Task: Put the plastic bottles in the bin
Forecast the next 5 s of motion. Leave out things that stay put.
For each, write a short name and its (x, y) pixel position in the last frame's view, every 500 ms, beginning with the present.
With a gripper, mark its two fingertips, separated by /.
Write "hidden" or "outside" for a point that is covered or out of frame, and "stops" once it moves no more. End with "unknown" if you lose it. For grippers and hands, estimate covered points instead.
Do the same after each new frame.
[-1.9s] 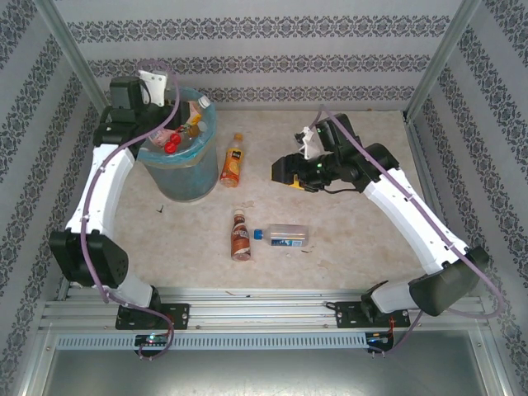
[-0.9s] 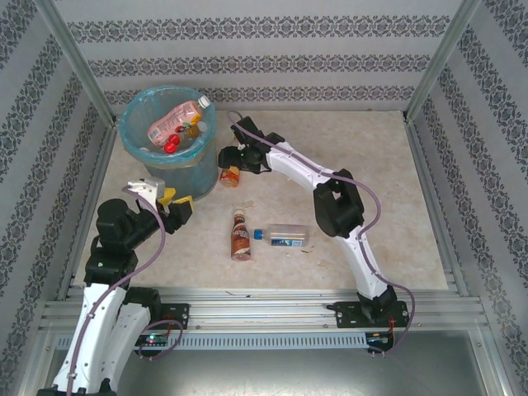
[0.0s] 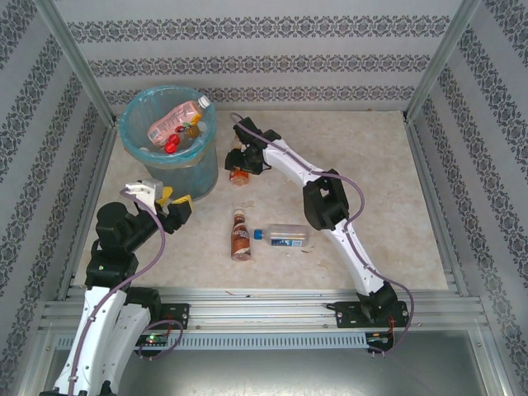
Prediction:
orange drink bottle: (239, 161) (252, 164) (264, 162) (246, 165) (233, 174) (212, 159) (187, 140) (162, 121) (155, 129) (160, 132) (163, 134)
robot's left gripper: (173, 189)/(190, 197) (165, 172)/(184, 179) (181, 139)/(195, 139) (208, 133)/(215, 132) (215, 134)/(221, 135) (207, 127)/(211, 128) (139, 59)/(150, 61) (145, 83)/(155, 85) (141, 97)/(150, 98) (152, 100)/(161, 102) (164, 103)/(172, 107)
robot's right gripper: (232, 168)/(248, 171) (251, 176)/(264, 179) (264, 179)/(275, 177) (246, 186)/(254, 180) (234, 195)/(241, 187) (228, 197)/(245, 181) (242, 178)/(266, 162) (244, 178)/(269, 163) (241, 181)/(266, 166) stops

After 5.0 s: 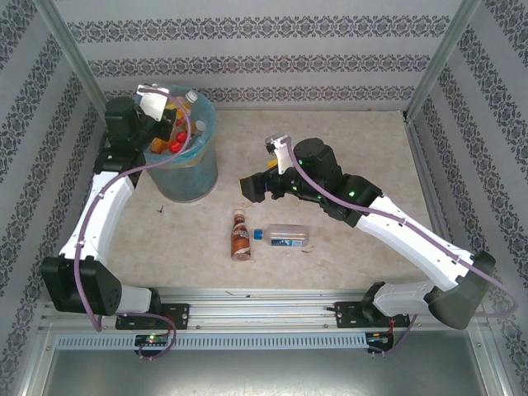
clear bottle with blue cap: (283, 235) (283, 235) (283, 235) (283, 235) (283, 235) (283, 235) (283, 235) (283, 235) (283, 234) (281, 231) (280, 214)
robot's left gripper: (163, 103)/(172, 107) (173, 104)/(181, 108) (177, 106)/(190, 111) (202, 125)/(215, 132) (190, 111)/(206, 117) (175, 109)/(190, 113) (212, 190)/(220, 208) (213, 205)/(220, 226) (209, 209)/(218, 230) (207, 206)/(217, 229) (208, 169)/(220, 187)
robot's right gripper: (241, 181)/(266, 167) (241, 181)/(266, 167) (238, 180)/(263, 168) (238, 180)/(263, 168) (236, 180)/(262, 170) (247, 193)/(274, 183) (286, 250)/(299, 222) (287, 252)/(292, 223) (282, 249)/(285, 227) (282, 240)/(284, 228) (282, 221)/(287, 207)

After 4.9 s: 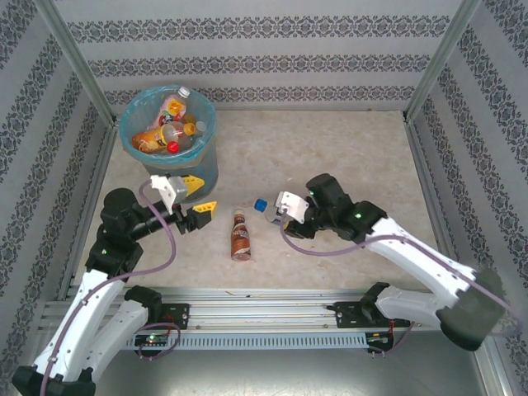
clear bottle with blue cap: (281, 215) (273, 207) (265, 203) (260, 195) (247, 164) (180, 124) (150, 115) (152, 118) (155, 118) stops
robot's left gripper: (205, 183)/(217, 203) (223, 157)/(232, 179) (244, 176)/(246, 199) (247, 186)/(247, 194) (233, 166)/(234, 170) (164, 67)/(171, 69) (135, 78)/(142, 79) (143, 93)/(149, 95) (147, 97)/(153, 99) (153, 90)/(172, 96) (158, 99)/(173, 102)
robot's right gripper: (283, 225)/(287, 213) (274, 215)/(279, 200) (262, 218)/(265, 202) (257, 217)/(261, 197) (259, 209)/(276, 175) (260, 201)/(281, 169) (256, 202)/(277, 172) (255, 204)/(275, 174) (253, 205)/(273, 176) (251, 206)/(271, 177) (246, 204)/(266, 176)

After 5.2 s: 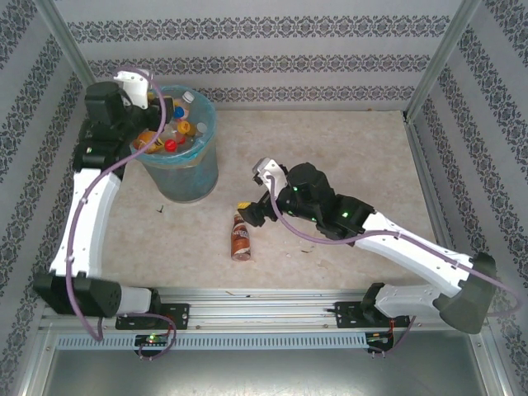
brown coffee bottle: (240, 237) (240, 237) (243, 235) (239, 213) (236, 188) (229, 183) (220, 163) (190, 107) (190, 121) (191, 125) (191, 133)
robot's left gripper: (154, 96)/(169, 99) (184, 173)/(197, 184) (185, 185)/(198, 199) (166, 159)/(188, 173) (186, 132)/(203, 140) (212, 149)/(216, 154) (202, 129)/(204, 130) (176, 76)/(184, 78) (184, 98)/(191, 100) (182, 99)/(200, 104) (186, 87)/(196, 90)
robot's right gripper: (240, 204)/(261, 178) (230, 234)/(253, 222) (235, 248)/(256, 241) (241, 243)/(256, 238) (239, 210)/(252, 200) (228, 206)/(239, 193) (228, 204)/(253, 181) (265, 186)/(297, 175) (264, 186)/(295, 177) (259, 188)/(290, 180) (258, 186)/(290, 179)

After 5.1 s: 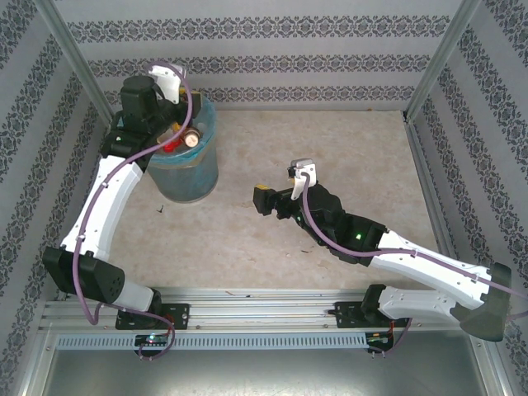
robot's left gripper: (188, 92)/(197, 95) (192, 115)/(201, 118) (209, 138)/(212, 140) (203, 146)/(203, 147) (197, 141)/(198, 141) (202, 131)/(203, 131) (199, 141)/(200, 141) (194, 141)/(194, 141) (189, 115)/(189, 115) (189, 126)/(190, 126) (158, 112)/(164, 112)
robot's right gripper: (258, 186)/(290, 179) (256, 188)/(287, 182) (251, 191)/(282, 185) (250, 192)/(280, 187) (248, 193)/(278, 189) (248, 194)/(278, 189) (247, 194)/(277, 190) (248, 194)/(278, 190) (248, 194)/(278, 190) (249, 193)/(278, 189) (261, 169)/(293, 163)

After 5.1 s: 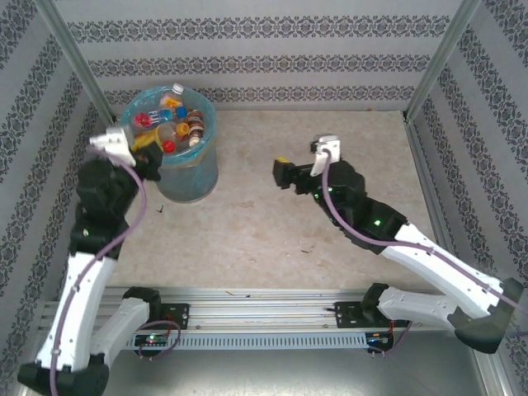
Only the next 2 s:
orange drink bottle: (160, 138) (160, 138) (160, 137) (161, 132) (161, 126)
clear bottle with blue cap: (162, 116) (162, 116) (162, 116) (162, 112) (163, 106)
brown coffee bottle: (196, 127) (196, 127) (196, 126) (196, 122) (196, 116)
bin with blue liner: (172, 144) (172, 144) (173, 143) (173, 138) (173, 133)
robot's left gripper: (149, 138)/(157, 138) (142, 199)/(149, 197) (150, 197)/(173, 196) (154, 193)/(183, 192) (154, 186)/(182, 185)
robot's right gripper: (280, 158)/(314, 154) (347, 176)/(379, 179) (334, 191)/(363, 188) (339, 181)/(367, 180) (342, 178)/(370, 178)

